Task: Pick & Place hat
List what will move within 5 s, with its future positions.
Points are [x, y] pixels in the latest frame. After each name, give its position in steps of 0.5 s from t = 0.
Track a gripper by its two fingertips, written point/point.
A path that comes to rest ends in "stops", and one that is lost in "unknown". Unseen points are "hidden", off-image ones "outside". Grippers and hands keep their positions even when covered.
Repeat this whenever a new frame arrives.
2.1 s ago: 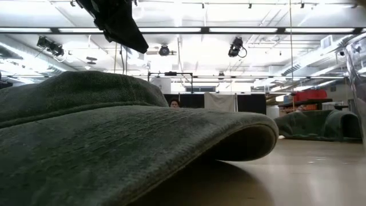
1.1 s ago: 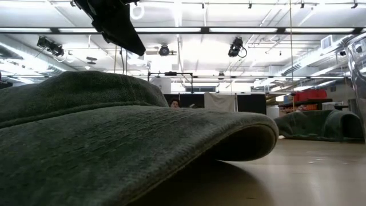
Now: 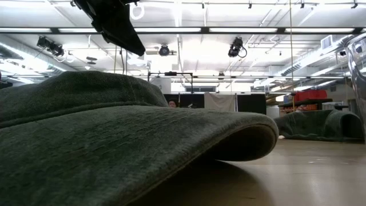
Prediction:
robot's left gripper: [143, 55]/[143, 52] [143, 55]/[143, 52] [141, 56]/[142, 54] [142, 56]/[142, 54] [142, 56]/[142, 54] [141, 56]/[142, 53] [141, 56]/[142, 53] [141, 56]/[142, 54] [134, 62]/[135, 61] stops
robot's right gripper: outside [362, 18]/[350, 32] outside outside outside outside outside outside outside outside outside

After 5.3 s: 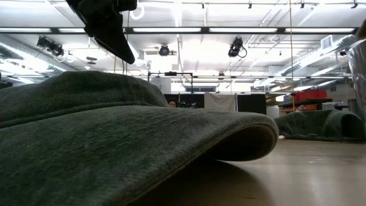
robot's right gripper: outside outside outside outside outside [302, 3]/[302, 5] [213, 54]/[215, 55] [202, 99]/[207, 99] [200, 121]/[204, 121] [215, 64]/[215, 64] outside

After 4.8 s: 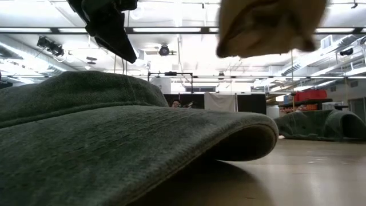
green baseball cap: [117, 136] [117, 136] [117, 136] [117, 136] [117, 136] [117, 136] [117, 136] [117, 138] [116, 128] [110, 56] [112, 72]
tan baseball cap: [270, 24] [342, 23] hidden hidden hidden [358, 80] stops
clear plastic container: hidden hidden [365, 60] [362, 71] [359, 81] [356, 92] stops
robot's left gripper: [135, 62]/[135, 60] [134, 62]/[136, 60] [134, 62]/[136, 60] [134, 62]/[136, 60] [134, 62]/[136, 59] [121, 61]/[119, 54] [97, 24]/[88, 4] [104, 84]/[86, 67] [98, 138]/[95, 138] [126, 29]/[126, 29] [127, 57]/[128, 57]
robot's right gripper: outside outside outside outside outside outside [262, 3]/[266, 11] [248, 24]/[254, 30] [244, 28]/[250, 34] stops

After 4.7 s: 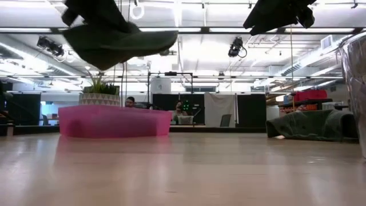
green baseball cap: [113, 45] [111, 89] [113, 96] [116, 103] [118, 110] stops
robot's left gripper: [128, 32]/[129, 32] [120, 78]/[121, 78] [127, 106]/[128, 106] [127, 106]/[130, 106] [126, 97]/[136, 95] [136, 74]/[144, 71] [141, 70]/[148, 67] stops
robot's right gripper: [244, 28]/[250, 34] [244, 28]/[250, 34] [243, 31]/[249, 36] [244, 35]/[250, 40] [244, 35]/[250, 40] [244, 38]/[249, 41] [293, 73]/[291, 71] [325, 82]/[319, 80] [322, 83]/[316, 80] [335, 105]/[330, 99] [322, 106]/[317, 102]

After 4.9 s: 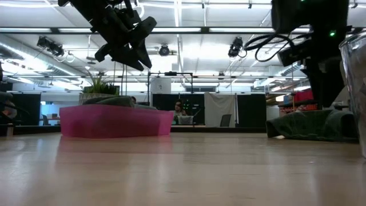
green baseball cap: [316, 126] [316, 126] [292, 106] [252, 73] [212, 41] [168, 40] [130, 60] [130, 71] [129, 83] [127, 92] [116, 96]
robot's left gripper: [143, 69]/[150, 66] [143, 70]/[150, 67] [143, 69]/[149, 68] [141, 70]/[147, 69] [133, 28]/[136, 25] [127, 12]/[129, 8] outside [131, 3]/outside [116, 34]/[120, 31] [117, 80]/[122, 80] [104, 113]/[107, 114]
robot's right gripper: [325, 106]/[317, 100] [302, 103]/[302, 99] [302, 122]/[308, 117] [296, 116]/[296, 116] [221, 52]/[221, 52] [173, 27]/[173, 27] [139, 60]/[139, 60] [142, 90]/[143, 90] [143, 65]/[150, 66] outside outside

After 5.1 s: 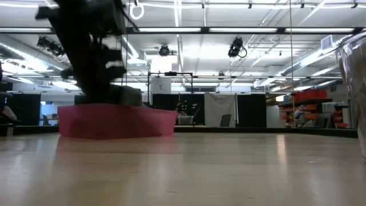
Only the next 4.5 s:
robot's left gripper: [104, 107]/[107, 108] [96, 45]/[98, 44] [79, 18]/[77, 13] outside [101, 5]/[101, 5] [101, 37]/[101, 37] [95, 41]/[95, 41] [95, 51]/[95, 51] stops
robot's right gripper: outside outside [294, 18]/[294, 21] outside outside [311, 7]/[307, 9] [304, 19]/[301, 22] [292, 42]/[290, 44] stops

